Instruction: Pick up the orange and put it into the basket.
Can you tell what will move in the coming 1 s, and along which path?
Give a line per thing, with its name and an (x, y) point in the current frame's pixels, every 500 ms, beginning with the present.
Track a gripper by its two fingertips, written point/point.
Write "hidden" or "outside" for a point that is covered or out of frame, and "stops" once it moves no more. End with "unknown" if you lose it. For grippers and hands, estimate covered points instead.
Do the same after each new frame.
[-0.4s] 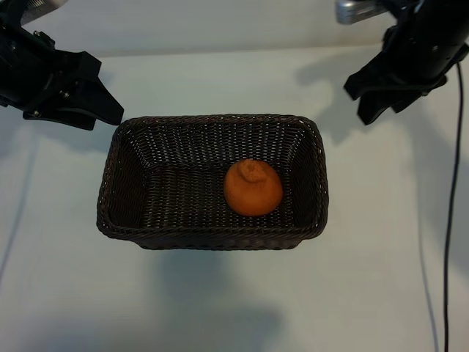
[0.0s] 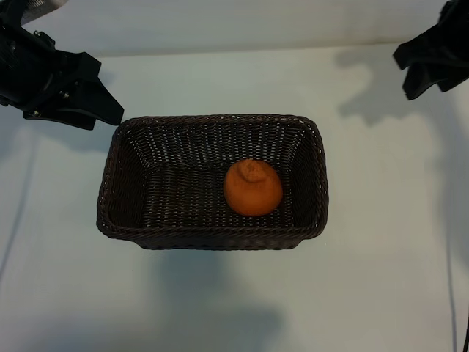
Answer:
robot's right gripper: (410, 93)/(439, 87) (414, 79)/(444, 73) (400, 97)/(428, 94)

